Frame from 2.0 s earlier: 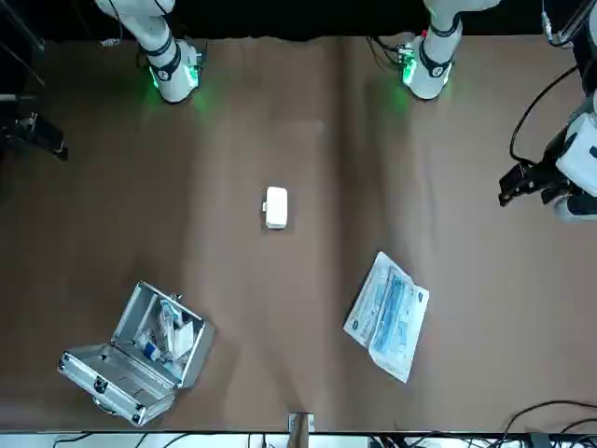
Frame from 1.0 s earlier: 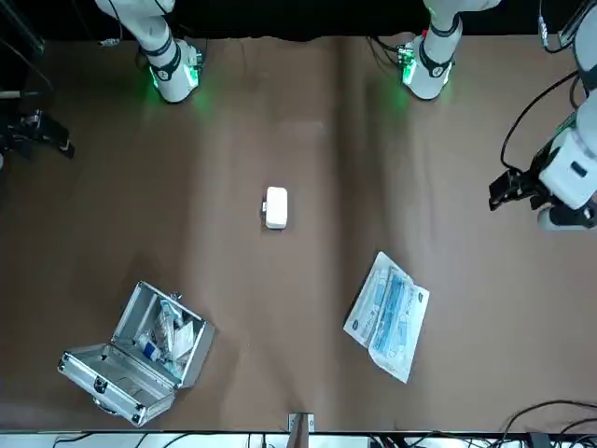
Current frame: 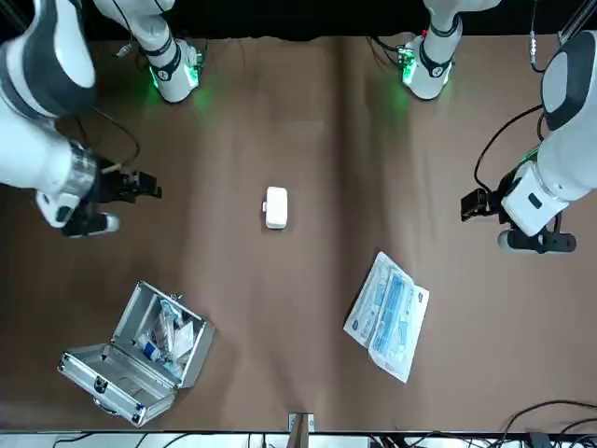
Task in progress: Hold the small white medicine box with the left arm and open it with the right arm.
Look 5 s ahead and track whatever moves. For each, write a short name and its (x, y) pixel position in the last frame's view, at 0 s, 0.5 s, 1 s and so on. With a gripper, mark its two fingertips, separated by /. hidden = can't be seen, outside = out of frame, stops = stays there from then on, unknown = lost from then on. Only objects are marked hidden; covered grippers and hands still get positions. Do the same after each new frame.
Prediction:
left gripper: (160, 190)/(160, 196) (188, 193)/(188, 198) (204, 201)/(204, 206) (227, 208)/(228, 213) (234, 213)/(235, 218) (241, 218)/(241, 222) (247, 222)/(247, 226) (247, 221)/(248, 226) (250, 220)/(250, 224) (251, 217)/(252, 221) (254, 214)/(255, 218)
right gripper: (462, 209)/(464, 220) (458, 216)/(463, 225) (439, 210)/(469, 228) (415, 200)/(431, 240) (403, 208)/(410, 248) (391, 215)/(389, 256) (378, 220)/(369, 261) (363, 214)/(352, 251) (349, 214)/(338, 249) (323, 215)/(315, 249) (300, 217)/(294, 249)

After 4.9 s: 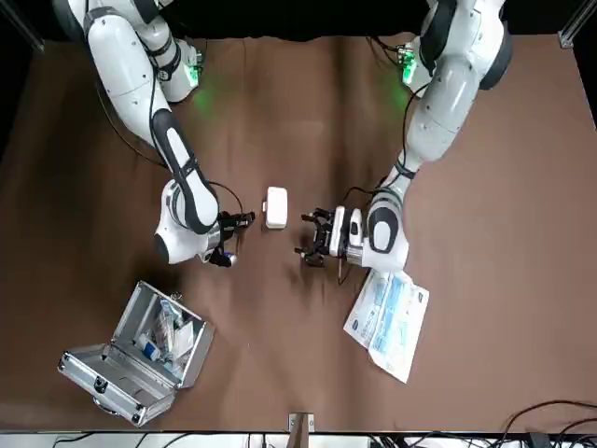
left gripper: (254, 215)/(255, 218) (258, 209)/(259, 213) (260, 207)/(261, 211) (262, 206)/(263, 210) (264, 205)/(265, 209) (267, 203)/(268, 207) (267, 202)/(268, 206) (268, 199)/(269, 202) (269, 198)/(270, 202) (273, 196)/(274, 199) (282, 190)/(283, 194)
right gripper: (301, 217)/(295, 250) (294, 211)/(286, 241) (289, 205)/(282, 234) (287, 206)/(280, 232) (285, 206)/(279, 229) (285, 212)/(278, 229) stops

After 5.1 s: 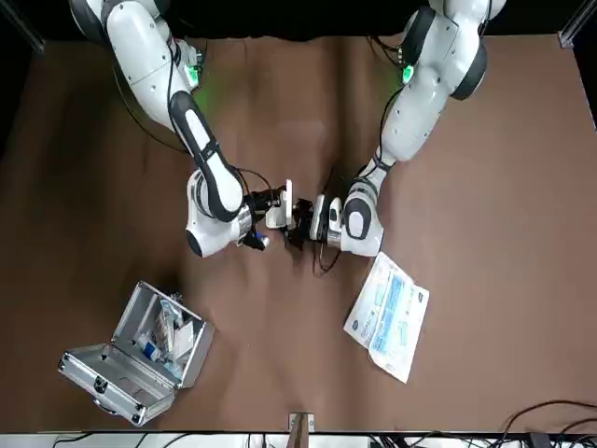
left gripper: (285, 189)/(285, 192) (289, 186)/(290, 191) (290, 186)/(291, 190) (291, 186)/(292, 190) (295, 191)/(296, 195) (300, 196)/(300, 200) (303, 200)/(303, 204) (303, 200)/(303, 205) (300, 204)/(300, 209) (285, 210)/(286, 214) (252, 217)/(252, 223)
right gripper: (285, 212)/(279, 229) (285, 212)/(279, 229) (287, 211)/(280, 235) (292, 211)/(283, 243) (319, 222)/(310, 257) (345, 233)/(336, 272) (370, 244)/(361, 286) (383, 252)/(383, 293) (393, 257)/(400, 294) (400, 261)/(411, 288) (408, 264)/(420, 280)

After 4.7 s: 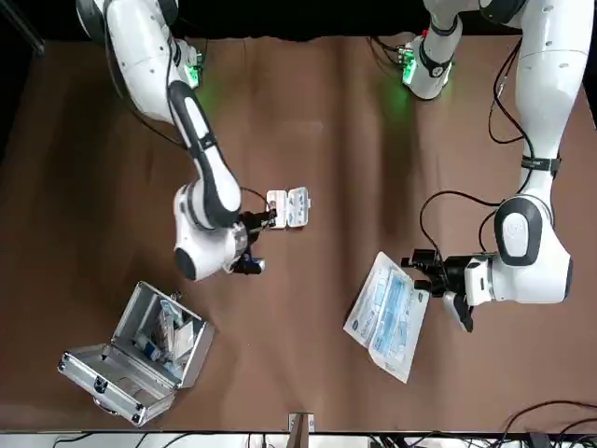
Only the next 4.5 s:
left gripper: (275, 212)/(276, 217) (231, 222)/(231, 229) (182, 219)/(182, 227) (140, 200)/(140, 208) (114, 186)/(115, 194) (95, 184)/(94, 192) (76, 171)/(75, 178) (74, 152)/(73, 159) (74, 151)/(72, 159) (62, 154)/(60, 160)
right gripper: (402, 262)/(415, 285) (414, 265)/(425, 276) (430, 267)/(437, 272) (457, 247)/(458, 253) (482, 213)/(482, 221) (496, 187)/(497, 196) (505, 191)/(507, 199) (507, 205)/(511, 214) (483, 201)/(486, 209) (489, 201)/(492, 209)

